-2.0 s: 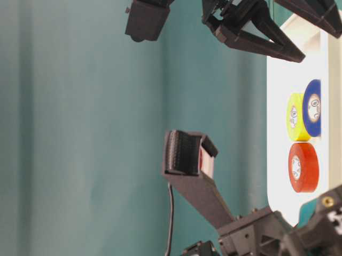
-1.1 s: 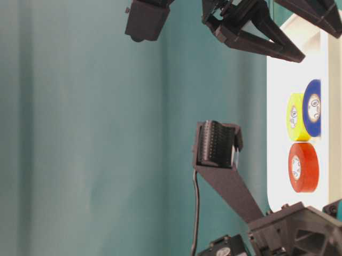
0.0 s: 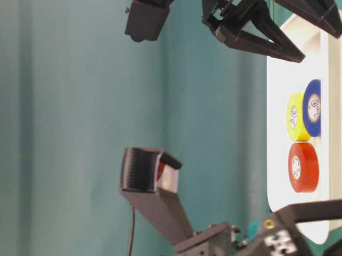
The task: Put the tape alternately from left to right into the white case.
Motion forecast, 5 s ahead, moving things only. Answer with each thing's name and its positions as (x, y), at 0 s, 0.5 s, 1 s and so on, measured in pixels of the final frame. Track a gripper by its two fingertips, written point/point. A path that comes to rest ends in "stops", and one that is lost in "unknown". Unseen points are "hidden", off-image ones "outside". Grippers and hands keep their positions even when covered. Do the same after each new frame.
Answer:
teal tape roll: hidden (340, 186) (310, 179) (301, 179) (298, 178) (307, 177) (310, 177) stops
robot's left gripper: outside (329, 189)/(334, 186) (287, 180)/(291, 176) (284, 184)/(288, 180) (280, 181)/(284, 178) (273, 182)/(289, 170) (273, 183)/(289, 170) (270, 185)/(289, 180) (286, 198)/(313, 207) (300, 205)/(333, 224) (302, 207)/(336, 226)
robot's right gripper: (339, 33)/(299, 57) (338, 33)/(299, 57) (339, 33)/(299, 57) (340, 32)/(301, 56) (340, 31)/(301, 56) (339, 33)/(300, 58) (339, 33)/(300, 58) (339, 33)/(300, 58) outside/(304, 56) outside/(305, 56) outside/(331, 64)

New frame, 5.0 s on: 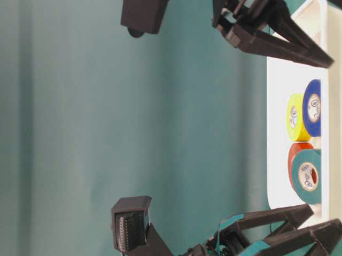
white tape roll: hidden hidden hidden hidden hidden hidden hidden (330, 80) (309, 73) (289, 66) (275, 62)
robot's right gripper: outside/(329, 63) outside outside outside outside outside outside outside (303, 63)/(298, 65) (271, 69)/(267, 69) (278, 68)/(275, 67)

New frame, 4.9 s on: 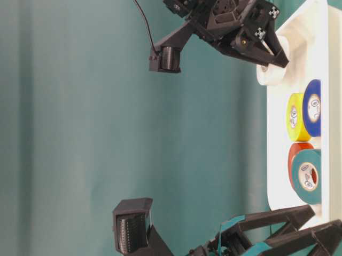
white tape roll: (273, 61) (283, 64) (294, 67) (300, 69) stops
robot's left gripper: (303, 207)/(337, 226) (303, 207)/(337, 226) (303, 207)/(336, 226) (303, 207)/(336, 226) (303, 207)/(337, 226) (306, 209)/outside (323, 227)/outside outside outside outside outside
robot's right gripper: (280, 67)/(277, 66) (280, 70)/(272, 68) (291, 69)/(269, 63) (287, 43)/(262, 47) (302, 18)/(271, 40) (320, 0)/(282, 34) outside/(283, 33) outside/(284, 33) (319, 1)/(281, 36) stops

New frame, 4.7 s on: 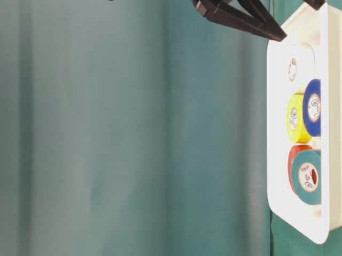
black tape roll: hidden hidden hidden hidden hidden (302, 164) (271, 100) (273, 76) (285, 75) (315, 56) (316, 55)
robot's left gripper: outside outside outside outside (330, 230)/(341, 242) (271, 148)/(276, 148) (258, 101)/(262, 97) (262, 82)/(266, 76) (261, 86)/(269, 72) (261, 93)/(276, 69) (259, 109)/(276, 89)
robot's right gripper: (318, 1)/(281, 36) (318, 1)/(281, 36) outside/(283, 34) outside/(286, 32) outside/(287, 30) outside/(288, 30) outside/(290, 30) outside/(291, 29) stops

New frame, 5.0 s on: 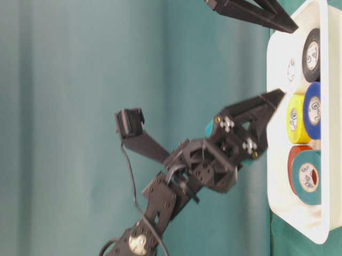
robot's left gripper: (260, 109)/(277, 90) (264, 131)/(286, 122) (284, 174)/(314, 184) (282, 185)/(312, 198) (281, 194)/(311, 211) (266, 219)/(292, 242) (263, 236)/outside outside outside outside outside
robot's right gripper: outside/(293, 27) outside/(293, 27) outside/(293, 27) outside/(293, 27) outside/(288, 26) outside/(270, 9) outside outside outside outside outside

